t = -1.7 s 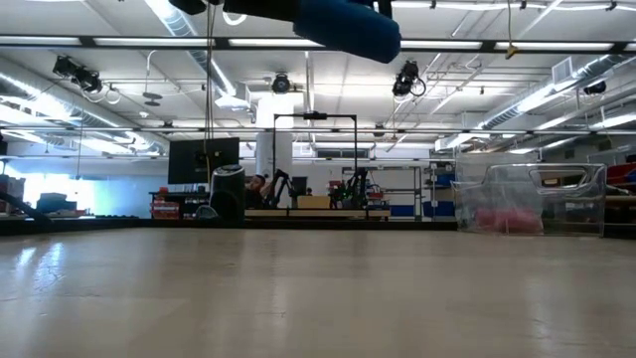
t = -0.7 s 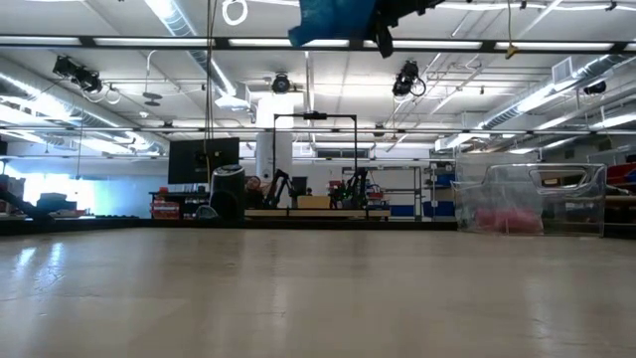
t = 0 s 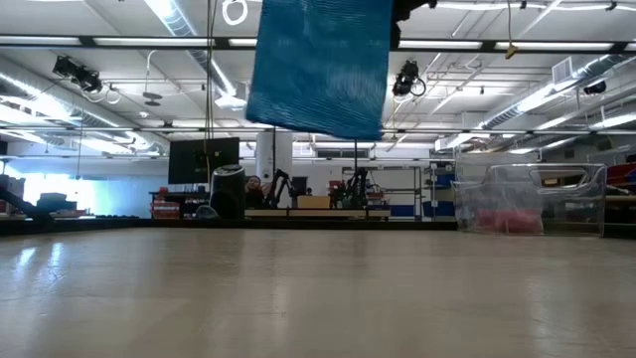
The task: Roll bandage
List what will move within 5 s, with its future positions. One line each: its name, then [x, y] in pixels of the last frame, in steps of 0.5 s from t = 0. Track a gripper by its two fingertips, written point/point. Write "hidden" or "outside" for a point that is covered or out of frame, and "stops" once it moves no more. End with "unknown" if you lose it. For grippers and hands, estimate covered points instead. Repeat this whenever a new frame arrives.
blue bandage: [320, 55] [338, 53] [360, 51] [368, 50] [364, 50] [364, 47] [369, 44] [374, 41] [379, 24] [362, 14] [369, 46]
robot's left gripper: outside outside outside outside outside outside outside outside outside [321, 14]/[321, 14] [329, 63]/[329, 62]
robot's right gripper: [334, 14]/[337, 35] [401, 83]/[394, 98] [418, 41]/[406, 64] [393, 33]/[384, 63] [426, 55]/[414, 84] [404, 43]/[396, 73] [400, 37]/[391, 69] [363, 58]/[361, 72] [384, 26]/[384, 27] outside outside

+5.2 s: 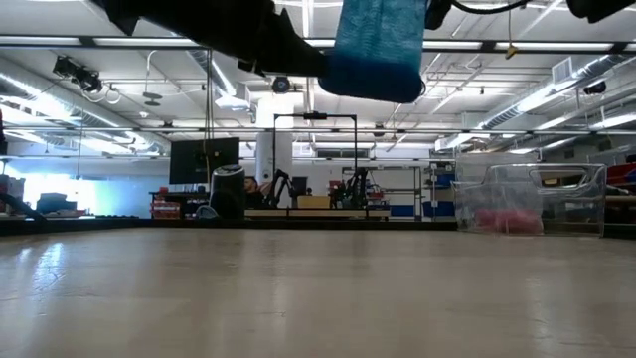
blue bandage: [375, 60] [386, 26] [390, 18] [384, 16] [367, 5] hidden hidden hidden hidden [378, 6] [378, 15]
robot's left gripper: [336, 71]/[337, 70] [343, 21]/[343, 20] [342, 10]/[342, 9] outside outside outside outside outside outside [347, 3]/[348, 2] [347, 15]/[348, 15]
robot's right gripper: outside outside outside/[357, 9] outside/[357, 24] [420, 20]/[413, 49] outside/[408, 8] outside outside outside outside outside

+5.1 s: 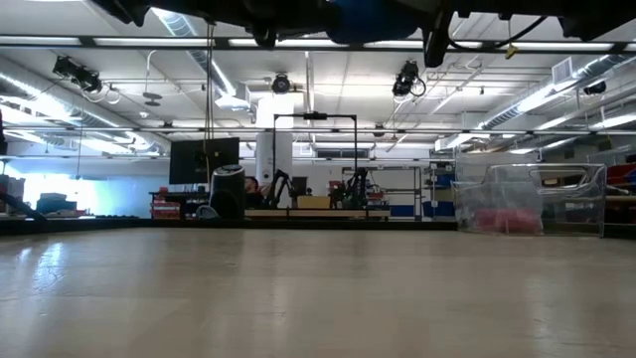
blue bandage: [379, 17] [366, 62] [362, 130] [371, 187] [370, 150] [365, 60] [363, 6] [369, 4] [366, 8] stops
robot's left gripper: [347, 19]/[347, 19] [338, 54]/[338, 54] [329, 109]/[329, 110] [345, 214]/[346, 215] [353, 136]/[353, 136] [319, 55]/[319, 55] outside outside [329, 2]/[329, 1] [329, 0]/outside outside
robot's right gripper: outside [366, 9]/[367, 41] [363, 73]/[369, 101] [367, 146]/[376, 170] [388, 62]/[386, 84] [441, 61]/[434, 81] [401, 73]/[398, 89] [348, 26]/[348, 27] outside outside [371, 89]/[371, 91]

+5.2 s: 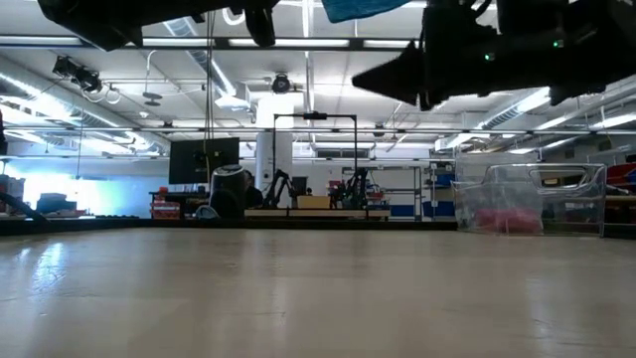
blue bandage: [364, 6] [343, 1] [358, 4] [359, 15] [347, 73] [341, 113] [345, 120] [348, 170] [351, 219] [349, 220] [345, 216]
robot's left gripper: outside outside outside [330, 4]/[330, 3] [324, 60]/[325, 58] [323, 101]/[323, 100] [322, 103]/[322, 102] [314, 123]/[315, 123] [323, 218]/[323, 218] [314, 239]/[316, 240] [316, 235]/[320, 240]
robot's right gripper: [353, 81]/[353, 81] [357, 9]/[357, 9] outside outside [358, 12]/[357, 22] [357, 90]/[358, 89] [362, 99]/[362, 96] [363, 94]/[363, 92] [373, 115]/[374, 113] [372, 120]/[372, 119] [372, 120]/[372, 119]

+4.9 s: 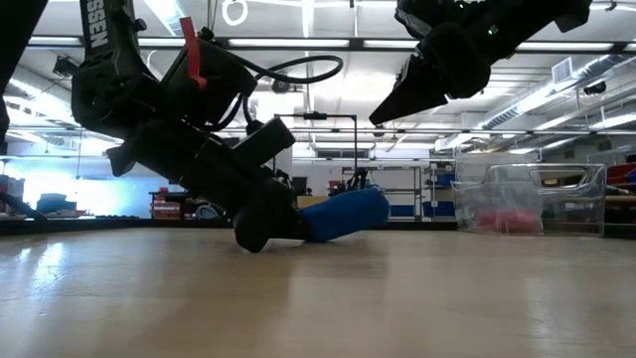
blue bandage: [344, 215] [351, 222] [347, 221] [347, 222] [349, 223] [353, 224] stops
clear plastic bag: hidden hidden hidden hidden hidden hidden hidden hidden [6, 236] [40, 229] [44, 231]
robot's left gripper: [313, 237]/[317, 241] [309, 235]/[312, 240] [299, 200]/[301, 204] [278, 176]/[278, 176] [273, 179]/[273, 179] [270, 182]/[270, 181] [134, 208]/[120, 197] outside outside [152, 214]/[152, 214] [77, 180]/[77, 180]
robot's right gripper: [372, 120]/[372, 119] [372, 120]/[372, 120] [358, 151]/[358, 150] [337, 203]/[337, 203] [346, 218]/[346, 218] [349, 213]/[350, 212] [351, 161]/[354, 161] [356, 167]/[358, 166] [357, 166]/[358, 165] [354, 161]/[356, 160] [356, 160]/[356, 159]

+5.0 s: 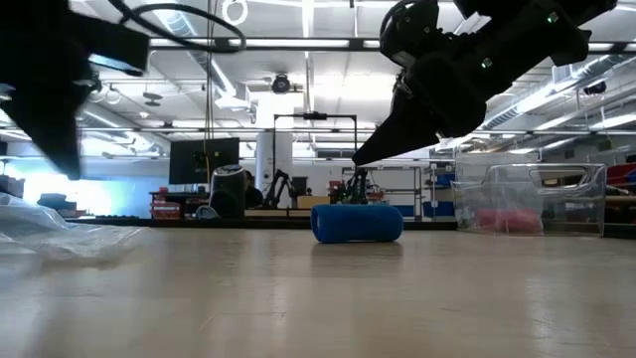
clear plastic bag: [44, 231] [44, 231] [72, 231] [159, 231] [159, 231] [158, 229] [165, 216] [217, 152] [297, 74] [302, 77] [303, 77]
robot's left gripper: [77, 180]/[77, 180] outside [30, 222]/[30, 222] [202, 170]/[202, 170] [170, 78]/[170, 78] [143, 45]/[142, 43] [138, 47]/[137, 44] outside outside outside outside
robot's right gripper: [356, 160]/[356, 159] [356, 161]/[357, 159] [355, 159]/[356, 158] [334, 122]/[331, 121] [305, 116]/[298, 112] [234, 215]/[227, 196] [233, 228]/[230, 220] [279, 118]/[279, 118] [354, 36]/[354, 36] [357, 40]/[357, 40] [357, 41]/[357, 41]

